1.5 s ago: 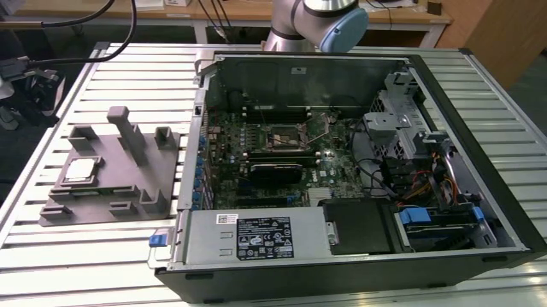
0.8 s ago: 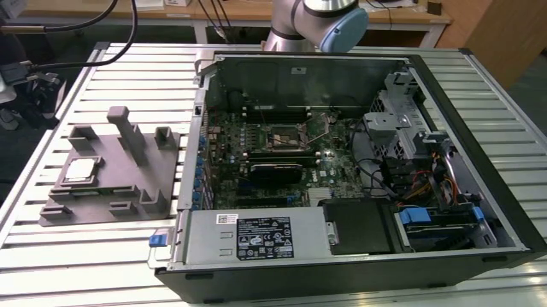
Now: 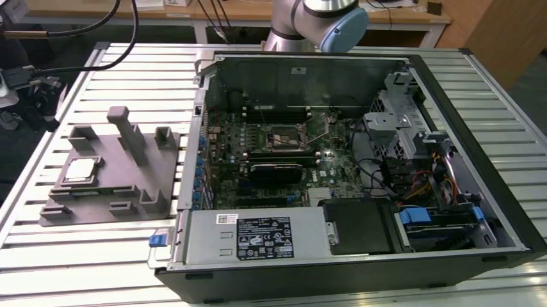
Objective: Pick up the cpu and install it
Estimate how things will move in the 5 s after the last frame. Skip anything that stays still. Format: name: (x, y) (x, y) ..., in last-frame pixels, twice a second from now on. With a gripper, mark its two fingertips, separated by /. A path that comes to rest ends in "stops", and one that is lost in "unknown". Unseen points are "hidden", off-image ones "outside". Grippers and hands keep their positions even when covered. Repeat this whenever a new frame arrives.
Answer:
gripper: (59, 134)/(46, 133) (60, 136)/(47, 135) (60, 137)/(47, 136) (62, 138)/(46, 137) (69, 140)/(41, 138) (75, 140)/(36, 139) (78, 142)/(36, 141) (79, 143)/(37, 142) stops

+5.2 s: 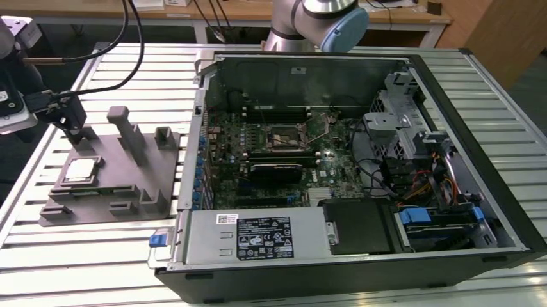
gripper: (81, 146)/(39, 145) (82, 147)/(40, 146) (82, 148)/(41, 147) (83, 149)/(42, 148) (84, 150)/(43, 149) (85, 151)/(44, 150) (85, 152)/(45, 151) (87, 154)/(47, 153) (89, 156)/(49, 155) (91, 158)/(52, 157) (92, 159)/(54, 158)

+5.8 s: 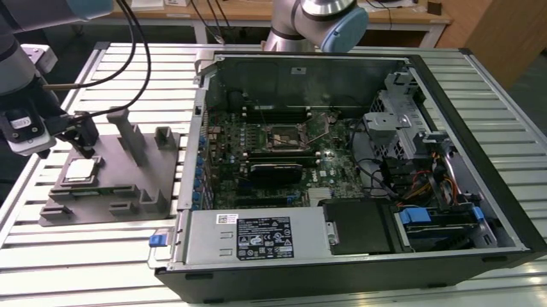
gripper: (93, 160)/(55, 160) (93, 161)/(55, 160) (94, 161)/(56, 161) (94, 162)/(56, 161) (95, 163)/(58, 163) (97, 165)/(59, 165) (99, 166)/(62, 167) (100, 168)/(63, 169) (102, 170)/(65, 171) (103, 171)/(67, 173) (102, 173)/(69, 174)

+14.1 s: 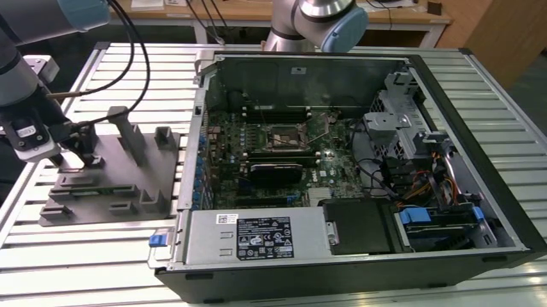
silver CPU chip: (72, 160) (70, 158) (68, 156) (66, 153) (64, 150) (62, 147) (60, 144) (57, 141) (52, 135) (48, 129) (43, 123)
gripper: (93, 166)/(68, 167) (92, 165)/(67, 166) (90, 162)/(65, 163) (88, 160)/(63, 161) (86, 158)/(61, 158) (85, 155)/(59, 156) (83, 153)/(56, 153) (80, 149)/(53, 149) (76, 143)/(49, 144) (72, 137)/(45, 138) (68, 131)/(40, 131)

